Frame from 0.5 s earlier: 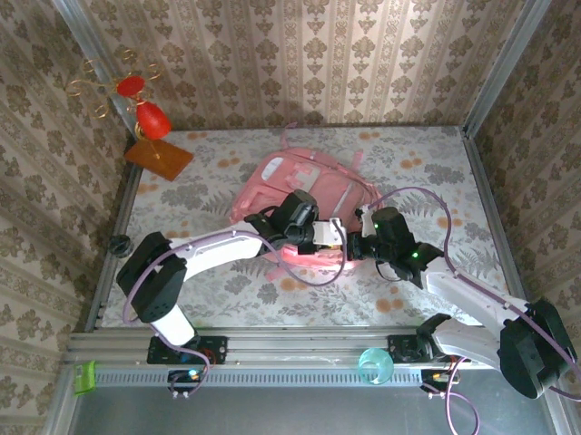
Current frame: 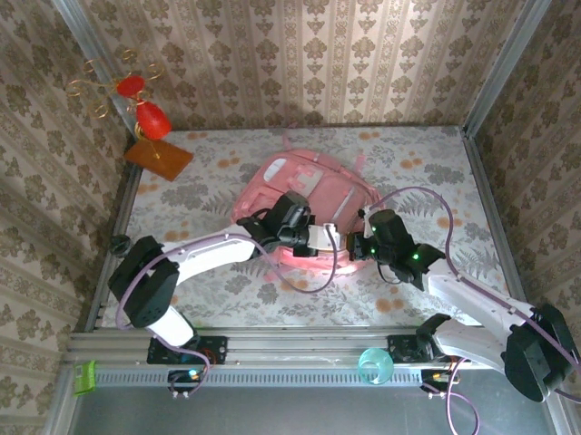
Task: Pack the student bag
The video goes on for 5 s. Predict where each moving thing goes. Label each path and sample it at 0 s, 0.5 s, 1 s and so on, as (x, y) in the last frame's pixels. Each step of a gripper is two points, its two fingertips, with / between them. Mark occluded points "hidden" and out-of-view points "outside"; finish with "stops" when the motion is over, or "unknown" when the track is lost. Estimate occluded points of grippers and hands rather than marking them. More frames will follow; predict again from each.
pink backpack: (307, 211) (307, 214) (307, 216) (307, 217) (307, 219) (308, 222) (308, 224) (307, 224) (306, 225) (304, 223) (303, 220)
robot's left gripper: (330, 237)/(330, 239) (307, 240)/(307, 242) (296, 228)/(300, 249) (334, 225)/(340, 242) (328, 234)/(328, 235) (305, 237)/(305, 239) (309, 234)/(310, 255) (332, 230)/(334, 243) (327, 239)/(327, 241) (309, 243)/(309, 245) (306, 244)/(306, 246)
robot's right gripper: (350, 239)/(350, 239) (358, 228)/(358, 228) (357, 228)/(358, 228) (354, 228)/(354, 228) (354, 233)/(354, 233) (351, 234)/(351, 234) (347, 237)/(348, 237) (340, 242)/(340, 242) (340, 243)/(341, 243) (346, 234)/(346, 234) (334, 242)/(341, 237)

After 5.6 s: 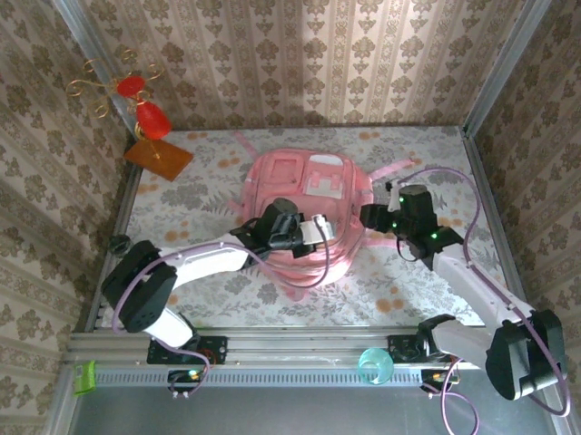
robot's left gripper: (326, 231)/(326, 233) (340, 215)/(348, 236) (253, 172)/(285, 191) (158, 210)/(193, 208) (169, 208)/(201, 208) (175, 204)/(207, 205) stops
robot's right gripper: (363, 211)/(379, 212) (375, 202)/(397, 209) (398, 190)/(433, 199) (407, 209)/(442, 216) (399, 202)/(432, 206) (394, 199)/(426, 202) stops

